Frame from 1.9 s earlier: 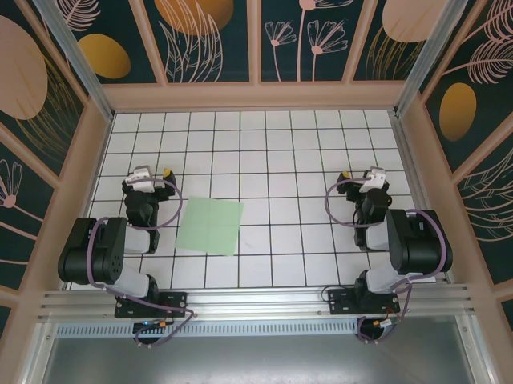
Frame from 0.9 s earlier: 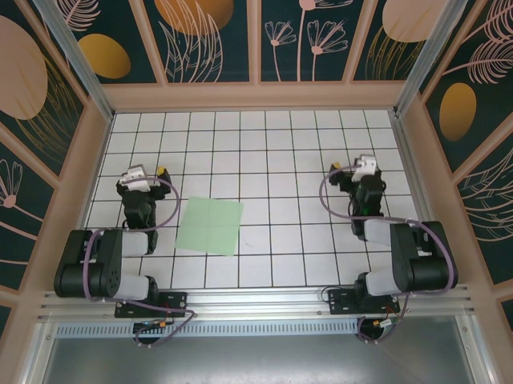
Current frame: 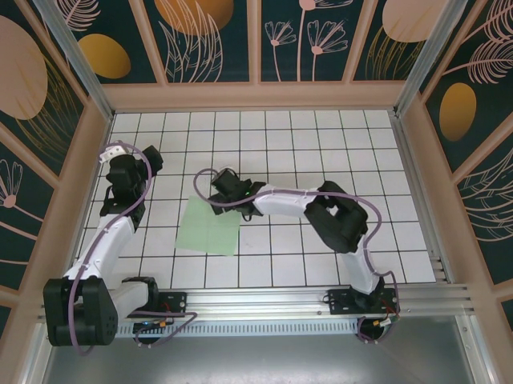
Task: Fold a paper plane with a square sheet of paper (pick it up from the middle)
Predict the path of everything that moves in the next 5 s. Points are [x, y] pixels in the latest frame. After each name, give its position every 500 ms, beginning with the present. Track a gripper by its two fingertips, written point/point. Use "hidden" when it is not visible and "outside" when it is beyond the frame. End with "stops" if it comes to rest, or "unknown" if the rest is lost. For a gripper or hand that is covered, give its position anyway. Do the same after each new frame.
light green paper sheet: [210, 226] [210, 224] [230, 212] [250, 199] [270, 187] [270, 187] [270, 188] [267, 188] [254, 188] [261, 193] [269, 193]
robot's left gripper: [123, 166]/[148, 150] [122, 171]/[146, 154] [124, 173]/[148, 156] [137, 174]/[160, 158] [143, 176]/[165, 161] [143, 176]/[166, 161] [144, 176]/[166, 161] [153, 176]/[173, 162] [191, 180]/[206, 170] [203, 185]/[218, 175] [206, 185]/[221, 175]
robot's right gripper: [219, 200]/[243, 188] [218, 199]/[241, 185] [283, 174]/[309, 172] [261, 171]/[287, 166] [258, 189]/[280, 179] [259, 190]/[281, 180] [261, 188]/[280, 180] [264, 189]/[273, 187] [252, 184]/[258, 186] [261, 186]/[273, 189] [270, 187]/[286, 189]

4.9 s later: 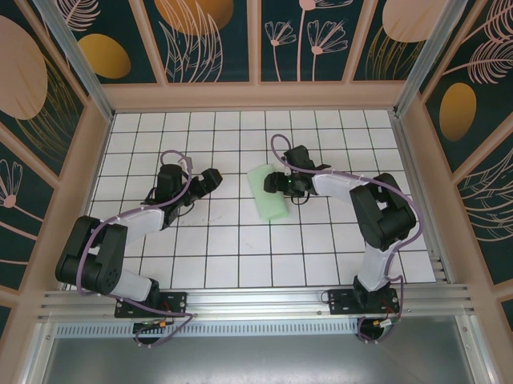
robot's left gripper: [204, 185]/[220, 175] [222, 184]/[234, 176] [245, 183]/[254, 177] [251, 179]/[257, 175] [251, 176]/[256, 173] [253, 177]/[257, 174] [258, 178]/[261, 175] [259, 178]/[262, 176] stops
robot's right gripper: [268, 187]/[285, 189] [279, 187]/[291, 190] [277, 188]/[291, 191] [275, 189]/[292, 192] stops

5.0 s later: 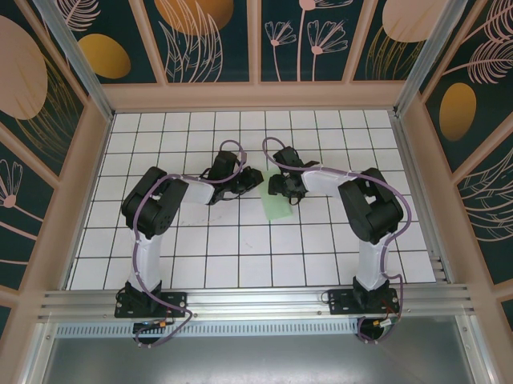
robot's right gripper: [275, 192]/[292, 194] [275, 192]/[292, 194] [275, 192]/[292, 194] [274, 188]/[291, 191] [274, 182]/[281, 184] [275, 177]/[286, 179] [271, 182]/[276, 183] [276, 189]/[280, 190] [278, 192]/[281, 192] [279, 202]/[282, 202] [284, 211]/[288, 212]

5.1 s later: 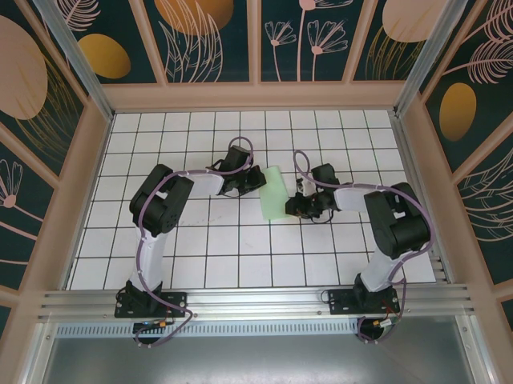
robot's left gripper: [263, 183]/[263, 183] [263, 183]/[263, 183] [263, 183]/[263, 183] [264, 183]/[265, 182] [253, 181]/[256, 180] [251, 199]/[252, 199] [260, 192]/[261, 192] [261, 204]/[262, 204] stops
robot's right gripper: [285, 212]/[288, 213] [282, 196]/[286, 197] [279, 203]/[282, 203] [280, 209]/[283, 211] [271, 215]/[274, 216] [270, 215]/[273, 217] [270, 215]/[273, 217] [270, 214]/[273, 216] [274, 194]/[277, 196] [279, 192]/[282, 193] [277, 187]/[279, 188]

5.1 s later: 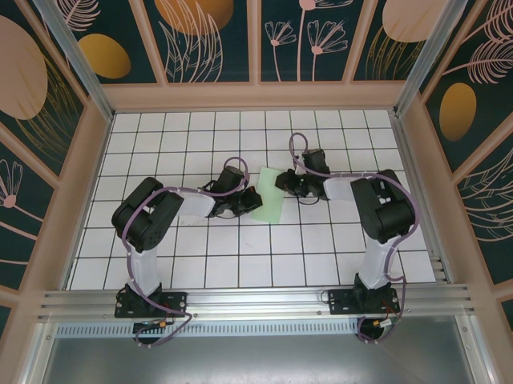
light green paper sheet: [269, 196] [269, 197] [269, 195] [269, 196] [265, 196] [262, 197] [256, 203] stops
robot's left gripper: [260, 204]/[261, 204] [260, 204]/[261, 204] [260, 204]/[261, 204] [260, 204]/[261, 204] [254, 201]/[255, 201] [255, 197]/[255, 197] [253, 188]/[257, 188] [250, 211]/[251, 211] [253, 214]/[253, 213] stops
robot's right gripper: [276, 184]/[278, 185] [277, 180]/[279, 181] [286, 171]/[288, 172] [286, 174]/[290, 176] [290, 175]/[297, 178] [276, 192]/[279, 193] [273, 201]/[276, 203] [265, 203]/[268, 204] [260, 210]/[260, 210] stops

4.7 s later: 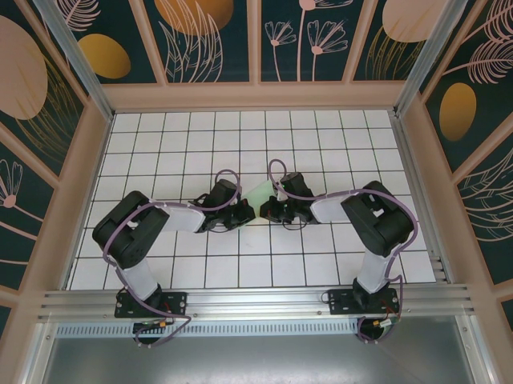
robot's left gripper: [254, 216]/[255, 216] [253, 217]/[254, 217] [253, 218]/[253, 218] [252, 218]/[253, 218] [252, 218]/[253, 218] [252, 218]/[253, 218] [252, 218]/[253, 218] [257, 204]/[258, 203] [257, 209]/[257, 209] [253, 214]/[254, 214] [246, 224]/[247, 224]
robot's right gripper: [260, 214]/[260, 214] [259, 212]/[259, 212] [268, 204]/[268, 204] [289, 185]/[289, 185] [265, 206]/[265, 206] [282, 189]/[282, 189] [265, 199]/[265, 199] stops

